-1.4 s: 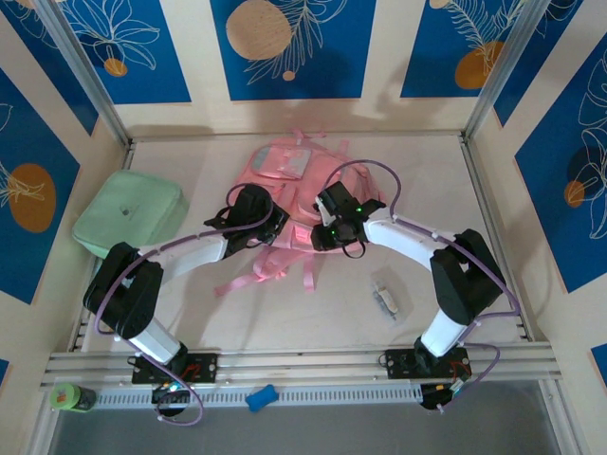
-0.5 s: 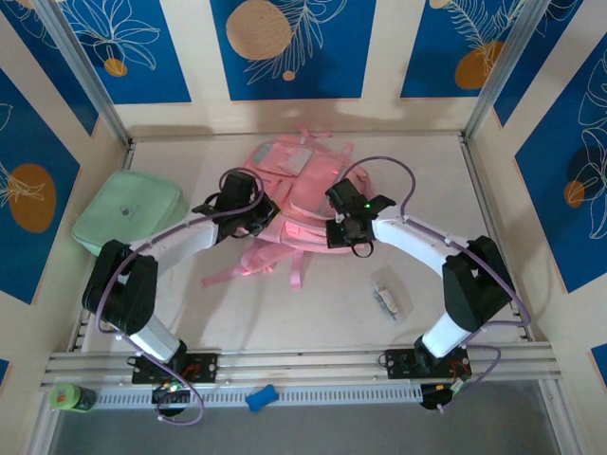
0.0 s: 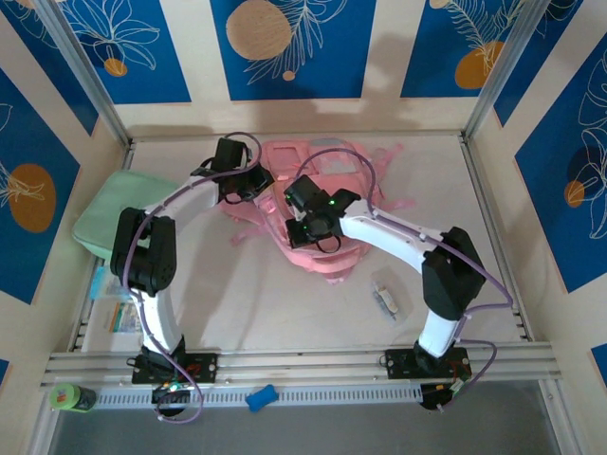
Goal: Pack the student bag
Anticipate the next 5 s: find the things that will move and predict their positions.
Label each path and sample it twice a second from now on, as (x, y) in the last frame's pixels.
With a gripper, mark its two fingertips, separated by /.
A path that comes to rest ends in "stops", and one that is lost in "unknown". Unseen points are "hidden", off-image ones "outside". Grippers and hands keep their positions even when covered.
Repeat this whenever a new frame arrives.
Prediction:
pink backpack: (315, 205) (316, 205) (316, 205) (316, 205) (313, 204) (312, 204) (315, 204) (315, 204) (310, 205) (306, 206) (302, 208)
robot's left gripper: (270, 184)/(271, 182) (271, 222)/(280, 212) (280, 223)/(281, 221) (268, 217)/(268, 217) (257, 196)/(263, 190) (266, 231)/(276, 218) (290, 231)/(297, 218) (290, 235)/(295, 224) (292, 232)/(294, 227) (284, 226)/(284, 225) (264, 224)/(264, 224)
robot's right gripper: (299, 237)/(299, 237) (295, 240)/(295, 240) (295, 241)/(295, 241) (316, 245)/(317, 245) (317, 236)/(317, 236) (311, 242)/(312, 242) (311, 244)/(311, 244) (311, 244)/(311, 244) (311, 245)/(312, 245) (322, 246)/(322, 246) (346, 231)/(347, 231)

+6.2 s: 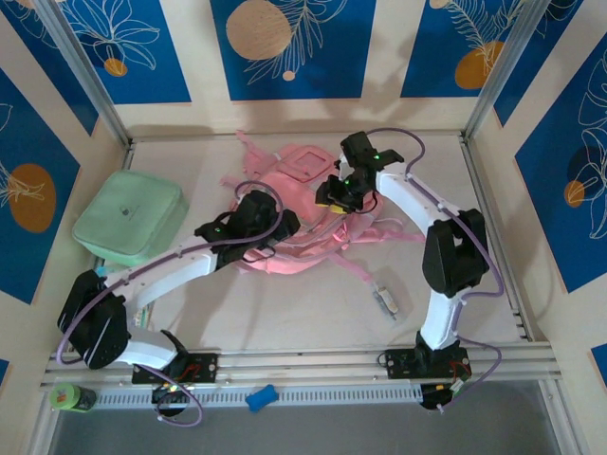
pink backpack: (302, 208) (300, 206) (299, 204) (297, 202) (296, 200) (296, 200) (296, 201) (294, 203) stops
robot's left gripper: (280, 229)/(294, 222) (282, 235)/(303, 228) (264, 211)/(289, 205) (268, 228)/(302, 224) (261, 228)/(295, 222) (269, 230)/(282, 228) (280, 227)/(280, 227) (272, 225)/(272, 225) (303, 230)/(303, 230) (303, 232)/(303, 232) (282, 228)/(282, 228)
robot's right gripper: (321, 205)/(333, 209) (323, 208)/(323, 208) (310, 206)/(310, 206) (309, 207)/(309, 207) (309, 206)/(309, 207) (309, 207)/(309, 207) (309, 207)/(309, 207) (314, 203)/(314, 203) (320, 192)/(325, 195) (305, 211)/(309, 215) (325, 210)/(325, 210)

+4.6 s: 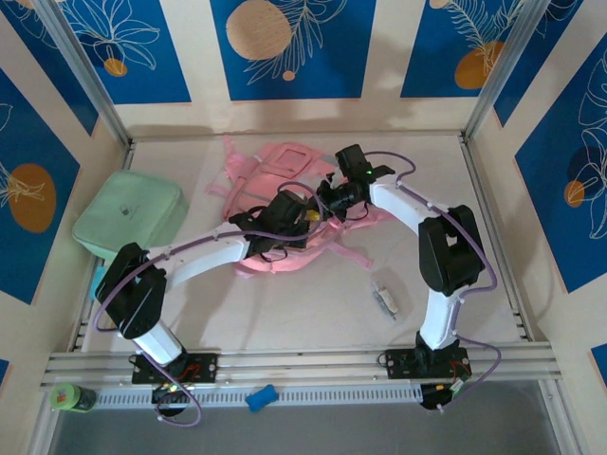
pink backpack: (288, 206) (295, 205) (301, 204) stops
small clear stationery case: (388, 299) (388, 299) (388, 299) (388, 299) (388, 299) (388, 299) (388, 299) (382, 299) (375, 300) stops
robot's left gripper: (302, 232)/(302, 232) (277, 228)/(277, 228) (294, 237)/(295, 237) (265, 226)/(265, 226) (259, 227)/(270, 229) (264, 236)/(279, 238) (295, 252)/(312, 257) (293, 248)/(314, 252) (283, 249)/(308, 255) (281, 248)/(307, 254) (278, 246)/(305, 252)
robot's right gripper: (307, 214)/(307, 214) (330, 207)/(330, 208) (339, 191)/(339, 191) (342, 190)/(342, 190) (341, 189)/(351, 194) (353, 221)/(372, 231) (363, 264)/(393, 279) (369, 285)/(400, 303) (352, 293)/(383, 307) (359, 306)/(384, 313) (360, 306)/(378, 310)

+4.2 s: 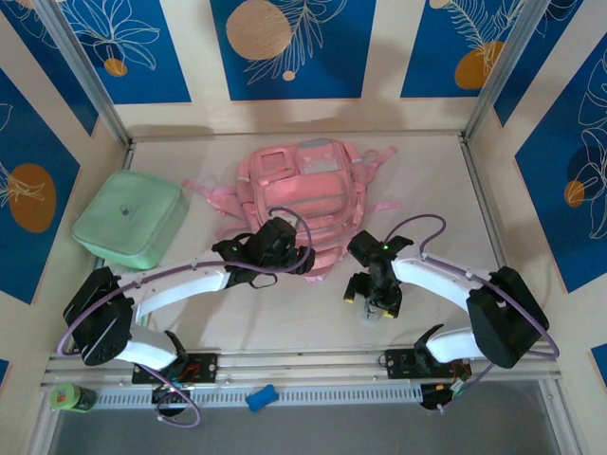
pink backpack: (303, 202) (303, 202) (303, 202) (304, 202) (304, 202) (305, 202) (305, 202) (313, 206) (319, 207) stops
small clear stationery case: (374, 300) (373, 299) (372, 297) (374, 292) (378, 282) (379, 281) (372, 268) (355, 243) (345, 232) (342, 228) (341, 223)
robot's left gripper: (282, 249)/(308, 254) (280, 248)/(306, 254) (276, 245)/(304, 251) (274, 214)/(302, 232) (285, 199)/(305, 223) (286, 199)/(297, 212) (295, 203)/(295, 204) (317, 201)/(317, 201) (329, 202)/(329, 203) stops
robot's right gripper: (356, 301)/(385, 311) (359, 306)/(381, 311) (361, 306)/(377, 310) (368, 293)/(383, 298) (370, 283)/(384, 289) (370, 283)/(385, 288) (364, 271)/(378, 277) (347, 242)/(360, 245) (335, 234)/(348, 236) (334, 229)/(353, 236) (338, 238)/(346, 242)

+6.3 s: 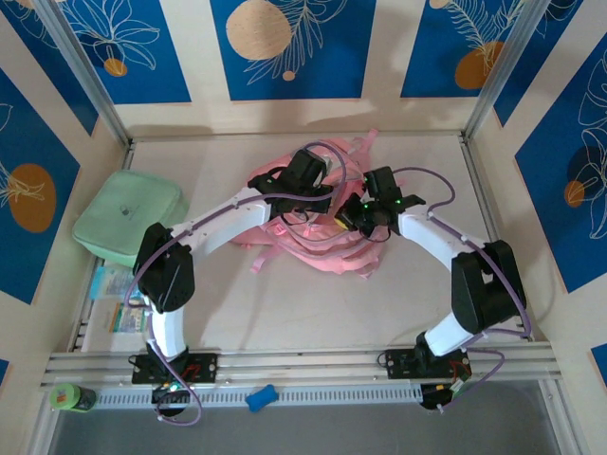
robot's left gripper: (326, 199)/(326, 199) (327, 199)/(328, 199) (330, 205)/(338, 206) (289, 196)/(301, 195) (287, 210)/(297, 207) (280, 220)/(291, 216) (284, 219)/(292, 215) (281, 220)/(287, 216) (271, 222)/(282, 214) (299, 232)/(307, 221) (304, 227)/(304, 226)
robot's right gripper: (338, 219)/(338, 219) (326, 211)/(329, 214) (349, 221)/(357, 226) (328, 252)/(346, 258) (306, 238)/(319, 241) (311, 240)/(317, 242) (321, 241)/(321, 241) (347, 233)/(348, 233) (320, 238)/(320, 238) stops

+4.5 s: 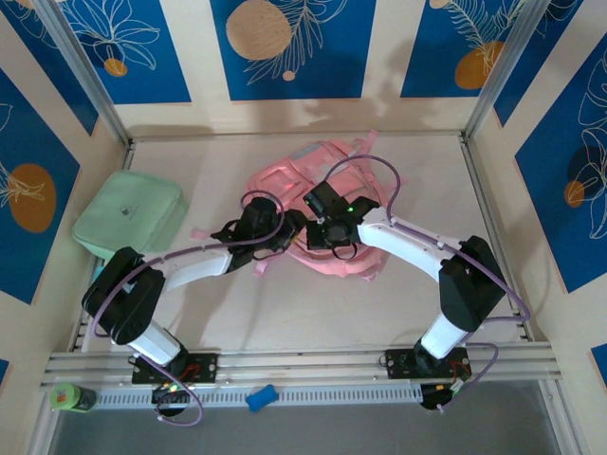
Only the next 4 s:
pink backpack: (320, 207) (319, 207) (305, 211) (299, 214) stops
robot's left gripper: (299, 232)/(307, 221) (303, 227)/(304, 226) (268, 224)/(268, 224) (242, 206)/(242, 206) (242, 204)/(242, 204) (227, 199)/(241, 197) (163, 232)/(198, 225) (181, 222)/(214, 224) (182, 217)/(215, 220)
robot's right gripper: (319, 240)/(319, 240) (321, 240)/(322, 240) (348, 230)/(349, 230) (316, 247)/(316, 247) (327, 236)/(328, 235) (339, 224)/(354, 223) (403, 223)/(426, 231) (389, 214)/(414, 215) (383, 215)/(413, 214)

